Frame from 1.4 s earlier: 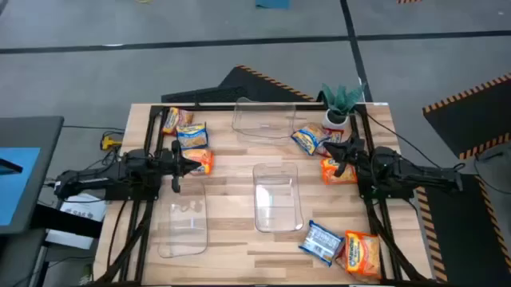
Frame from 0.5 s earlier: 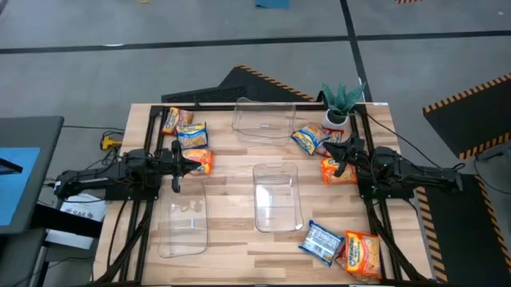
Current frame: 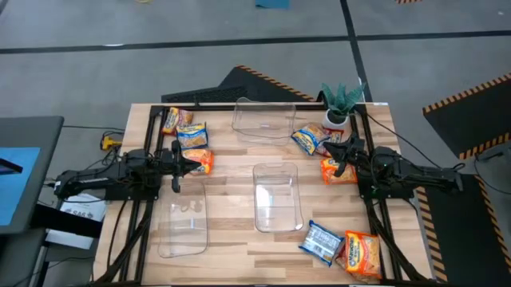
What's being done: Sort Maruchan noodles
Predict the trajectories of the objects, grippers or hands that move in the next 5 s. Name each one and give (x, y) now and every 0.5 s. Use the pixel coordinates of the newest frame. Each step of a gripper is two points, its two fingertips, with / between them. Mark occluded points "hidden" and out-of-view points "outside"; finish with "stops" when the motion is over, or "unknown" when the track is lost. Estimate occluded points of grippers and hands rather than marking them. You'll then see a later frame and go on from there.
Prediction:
robot's right gripper: (323, 143)/(324, 142) (323, 143)/(324, 142) (323, 143)/(324, 142) (323, 143)/(324, 142) (323, 143)/(324, 142) (323, 143)/(324, 142) (323, 143)/(324, 142) (323, 143)/(324, 142) (324, 141)/(325, 140) (323, 135)/(324, 132) (309, 143)/(314, 134)

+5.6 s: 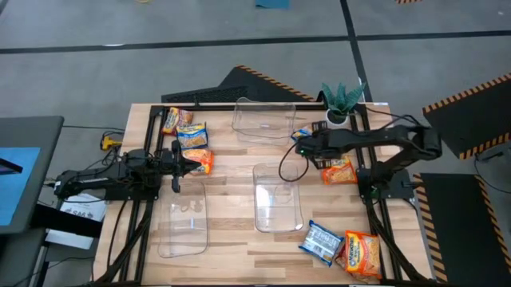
blue Maruchan noodle packet: (310, 139) (310, 139) (310, 139) hidden (274, 122) (274, 124) stops
robot's right gripper: (318, 147)/(318, 137) (319, 149)/(317, 140) (320, 139)/(320, 139) (306, 117)/(306, 117) (282, 114)/(282, 114) (281, 121)/(284, 115) (310, 180)/(315, 171) (323, 225)/(331, 215) (319, 237)/(324, 226) (317, 236)/(324, 227) (313, 238)/(319, 229)

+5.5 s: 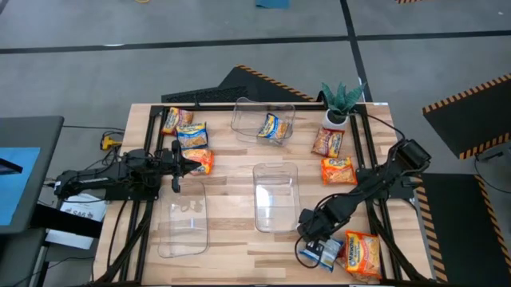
blue and white noodle packet: (322, 249) (323, 244) (281, 195) (263, 133) (248, 112) (252, 118) (254, 121) stops
robot's left gripper: (201, 165)/(201, 165) (201, 165)/(201, 165) (201, 165)/(201, 165) (201, 165)/(201, 165) (201, 165)/(201, 165) (201, 165)/(201, 165) (201, 165)/(201, 165) (201, 165)/(201, 165) (201, 165)/(201, 165) (198, 153)/(198, 153) (184, 134)/(192, 139)
robot's right gripper: (321, 237)/(321, 236) (320, 234)/(320, 234) (285, 182)/(285, 182) (262, 107)/(262, 107) (256, 108)/(256, 108) (254, 110)/(257, 109) (252, 120)/(259, 113) (282, 153)/(287, 144) (281, 158)/(284, 148) (275, 155)/(279, 145) (274, 151)/(278, 142)

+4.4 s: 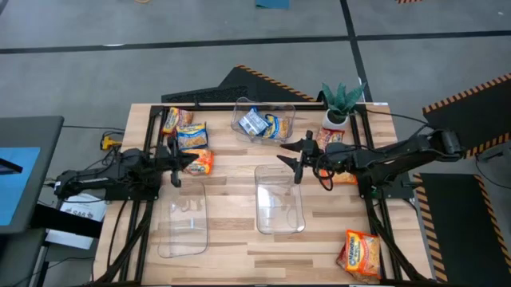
robot's left gripper: (199, 156)/(199, 156) (191, 138)/(197, 143) (177, 132)/(185, 135) (176, 132)/(184, 135) (178, 132)/(186, 135) (182, 133)/(185, 134) (188, 128)/(188, 128) (189, 116)/(189, 116) (192, 122)/(195, 124) (197, 122)/(203, 128) (197, 123)/(202, 128)

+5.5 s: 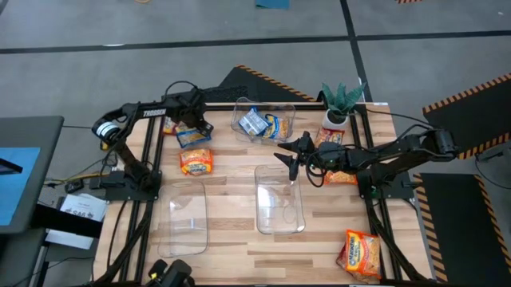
blue Maruchan noodle packet: (192, 134) (194, 124) (211, 110) (238, 116) (257, 121) (261, 124) stops
robot's left gripper: (196, 127)/(201, 131) (199, 115)/(199, 115) (214, 96)/(214, 96) (251, 102)/(251, 102) (256, 107)/(256, 107) (254, 104)/(257, 111) (220, 104)/(223, 115) (209, 136)/(212, 146) (205, 137)/(211, 145) (204, 147)/(210, 155) (203, 147)/(204, 147)

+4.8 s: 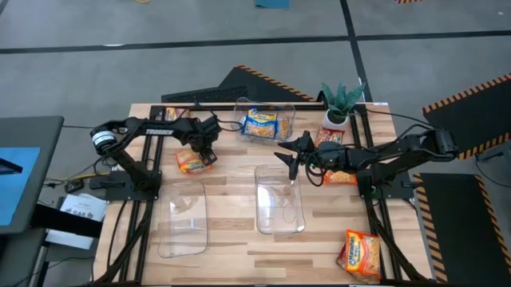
orange Maruchan noodle packet: (193, 161) (191, 174) (188, 186) (185, 199) (179, 214) (187, 211) stops
robot's left gripper: (202, 148)/(206, 154) (207, 133)/(207, 133) (201, 143)/(201, 143) (192, 190)/(192, 190) (187, 203)/(187, 203) (194, 182)/(195, 191) (204, 172)/(204, 182) (212, 158)/(212, 167) stops
robot's right gripper: (274, 153)/(278, 144) (274, 153)/(278, 144) (274, 153)/(278, 144) (274, 153)/(278, 144) (274, 153)/(278, 144) (274, 147)/(279, 139) (285, 137)/(293, 130) (323, 155)/(333, 151) (324, 159)/(334, 156) (327, 165)/(336, 161) (332, 167)/(333, 167)

